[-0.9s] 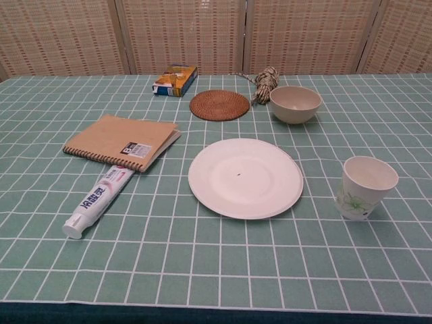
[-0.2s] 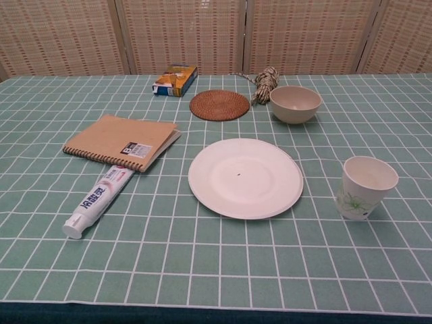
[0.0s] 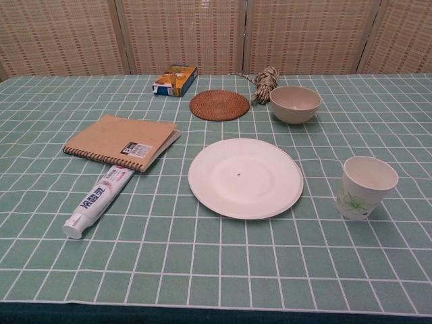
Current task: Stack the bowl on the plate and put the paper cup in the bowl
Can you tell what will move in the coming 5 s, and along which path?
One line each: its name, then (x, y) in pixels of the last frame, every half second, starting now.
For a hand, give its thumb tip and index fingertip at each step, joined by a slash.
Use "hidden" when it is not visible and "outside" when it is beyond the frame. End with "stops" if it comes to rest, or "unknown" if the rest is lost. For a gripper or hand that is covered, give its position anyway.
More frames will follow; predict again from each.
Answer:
beige bowl: (296, 105) (296, 105) (296, 105) (296, 105) (296, 105) (295, 105) (296, 104) (284, 88) (250, 103) (252, 140) (250, 156)
five-fingered robot hand: outside outside (395, 90)/(367, 55) (340, 101)/(320, 76) (313, 111)/(303, 97) (301, 116)/(297, 106) (299, 112)/(299, 104) (292, 97)/(292, 89) (269, 116)/(267, 106) (272, 153)/(269, 144) (281, 159)/(245, 122)

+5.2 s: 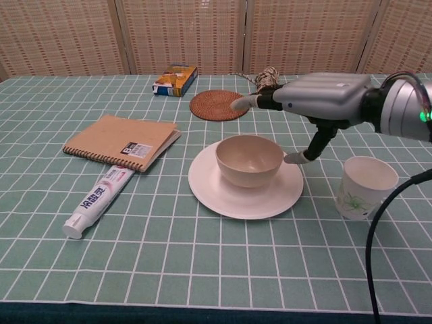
white paper cup with green print: (365, 188) (365, 188) (365, 188) (365, 188) (362, 187) (357, 176) (320, 139) (264, 127) (245, 139) (248, 153) (250, 155)
five-fingered robot hand: (285, 159)/(232, 107) (385, 151)/(335, 111) (419, 181)/(372, 145) (401, 197)/(354, 155) (384, 198)/(337, 154) (366, 184)/(335, 161) (324, 141)/(301, 120) (268, 129)/(246, 105) (263, 124)/(235, 92) (289, 107)/(250, 63) (404, 84)/(380, 38)

